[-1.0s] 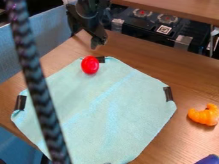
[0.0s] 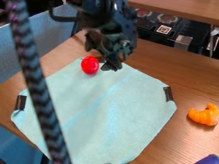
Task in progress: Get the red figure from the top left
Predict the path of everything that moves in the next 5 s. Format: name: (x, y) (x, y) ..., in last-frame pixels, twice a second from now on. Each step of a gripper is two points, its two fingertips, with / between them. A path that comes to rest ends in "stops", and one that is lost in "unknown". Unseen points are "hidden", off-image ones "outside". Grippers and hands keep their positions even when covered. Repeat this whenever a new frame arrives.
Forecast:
black robot gripper: (87, 50)/(102, 69) (84, 56)/(98, 74) (82, 59)/(96, 76) (83, 60)/(93, 75) (86, 62)/(92, 70) (88, 58)/(92, 63) (88, 52)/(91, 56) (87, 46)/(90, 49) (82, 42)/(86, 45) (74, 38)/(87, 47) (77, 43)/(92, 51)

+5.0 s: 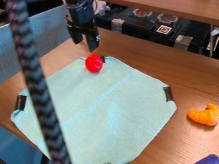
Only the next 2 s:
red ball: (94, 64) (94, 64) (95, 64) (93, 62) (92, 50)
black robot gripper: (77, 43)/(92, 51) (79, 50)/(95, 56) (82, 56)/(98, 63) (85, 59)/(98, 64) (85, 47)/(98, 52)

